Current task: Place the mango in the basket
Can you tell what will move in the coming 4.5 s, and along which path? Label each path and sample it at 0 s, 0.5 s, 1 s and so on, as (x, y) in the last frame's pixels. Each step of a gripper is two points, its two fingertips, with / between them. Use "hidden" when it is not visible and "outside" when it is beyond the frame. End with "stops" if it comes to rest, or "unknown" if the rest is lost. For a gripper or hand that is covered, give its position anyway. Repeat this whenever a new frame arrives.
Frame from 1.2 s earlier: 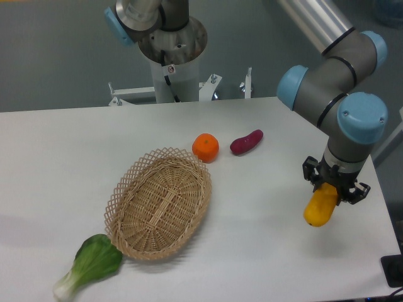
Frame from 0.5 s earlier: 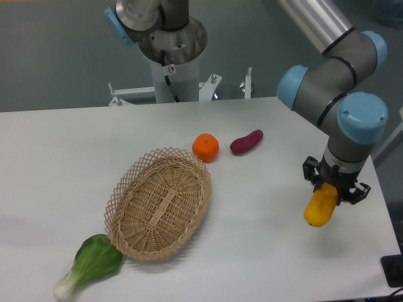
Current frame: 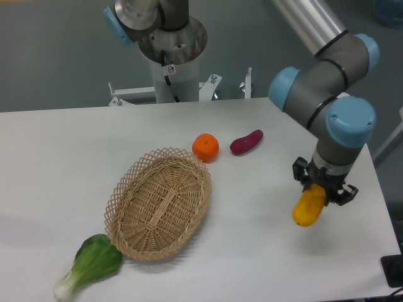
yellow mango: (312, 203) (266, 201) (220, 197) (180, 198) (156, 196) (154, 195) (156, 197) stops
gripper: (323, 197)/(318, 194) (274, 199)/(269, 195) (232, 191)/(228, 187) (187, 195)/(183, 191) (168, 200)/(154, 180) (173, 199)/(154, 173) (210, 203)/(186, 178) (285, 197)/(256, 173) (344, 190)/(310, 168) (356, 195)/(322, 174)

